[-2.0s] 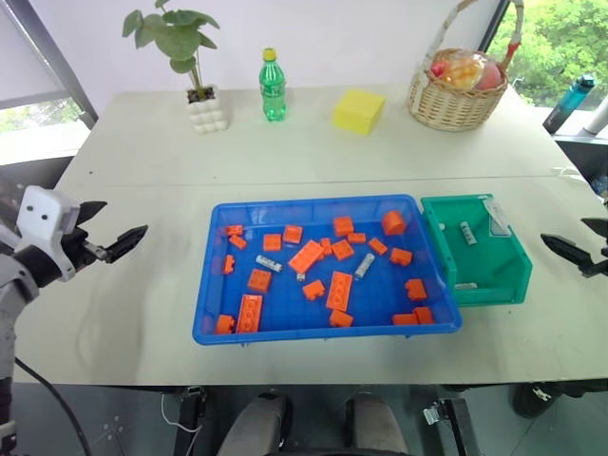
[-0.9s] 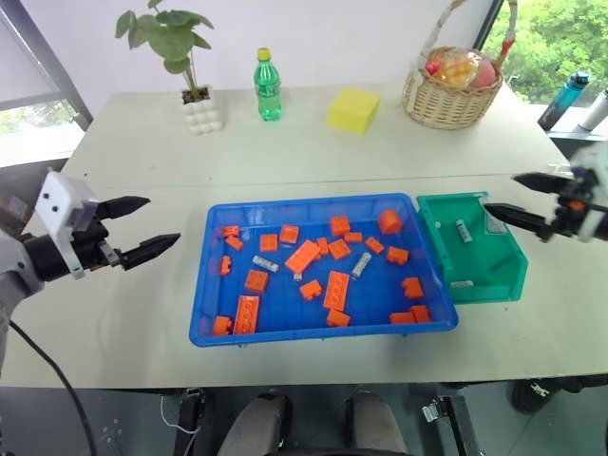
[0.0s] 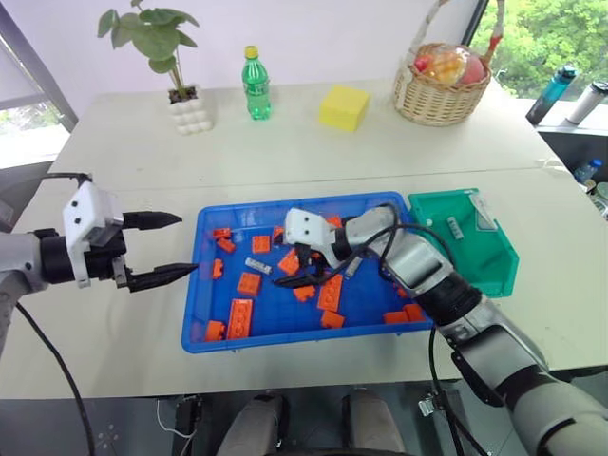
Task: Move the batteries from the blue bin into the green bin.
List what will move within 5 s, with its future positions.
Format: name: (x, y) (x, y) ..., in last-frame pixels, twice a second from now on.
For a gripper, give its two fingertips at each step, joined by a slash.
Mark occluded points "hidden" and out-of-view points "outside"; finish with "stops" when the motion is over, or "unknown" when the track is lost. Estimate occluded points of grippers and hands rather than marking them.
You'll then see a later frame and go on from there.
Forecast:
grey battery: (258, 266) (255, 267) (252, 271) (292, 192) (447, 247) (465, 255) hidden hidden hidden hidden hidden
grey battery: hidden hidden hidden (317, 271) (313, 271) (315, 270) (313, 270) (302, 267) (296, 266) (296, 266) (300, 272)
long orange brick: (295, 257) (291, 257) (287, 256) (289, 256) (285, 256) (287, 256) (285, 256) (285, 256) (281, 256) stops
long orange brick: (330, 292) (327, 292) (327, 292) (332, 291) (328, 290) (330, 290) (328, 290) (319, 294) (319, 295) (314, 297) (314, 298)
left gripper: (182, 219)/(199, 266) (187, 224)/(202, 271) (185, 219)/(201, 265) (199, 217)/(215, 264) (224, 214)/(236, 260) (226, 212)/(237, 259) (238, 234)/(252, 284) (234, 231)/(250, 282) (236, 222)/(251, 273) (232, 223)/(247, 274) (231, 216)/(247, 267)
right gripper: (275, 240)/(272, 281) (259, 249)/(257, 292) (254, 264)/(255, 276) (296, 187)/(293, 198) (461, 211)/(442, 226) (348, 187)/(343, 223) (313, 243)/(322, 276) (300, 248)/(313, 280) (285, 236)/(302, 267) (286, 250)/(301, 279) (295, 260)/(303, 277)

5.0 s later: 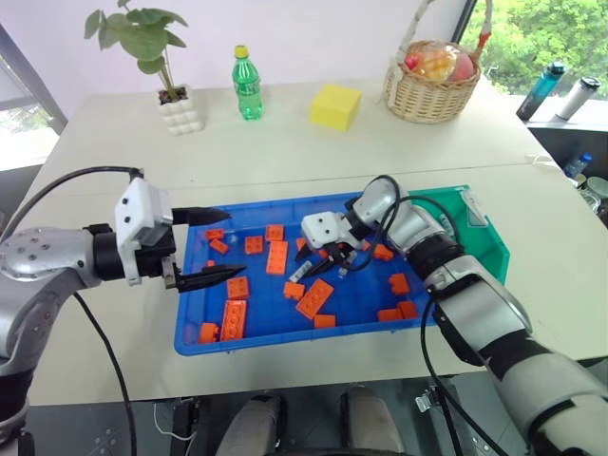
grey battery: (300, 272) (352, 260) (405, 249) (447, 240) hidden hidden hidden hidden hidden hidden hidden
grey battery: (348, 263) (350, 263) (352, 264) (354, 264) (356, 264) (351, 263) (351, 263) (349, 265) (347, 266) (361, 266) (418, 257)
left gripper: (231, 216)/(247, 267) (237, 214)/(251, 264) (243, 212)/(255, 261) (249, 213)/(258, 260) (248, 215)/(258, 263) (245, 221)/(258, 269) (243, 212)/(257, 260) (241, 209)/(255, 258) (240, 206)/(254, 255) (238, 204)/(253, 253) (233, 204)/(249, 250)
right gripper: (295, 260)/(303, 277) (358, 239)/(353, 257) (421, 217)/(402, 236) (440, 199)/(413, 217) (362, 237)/(357, 235) (356, 266)/(351, 270) (345, 228)/(354, 271) (343, 242)/(351, 271) (340, 256)/(347, 272) (355, 260)/(357, 273) (413, 240)/(402, 263)

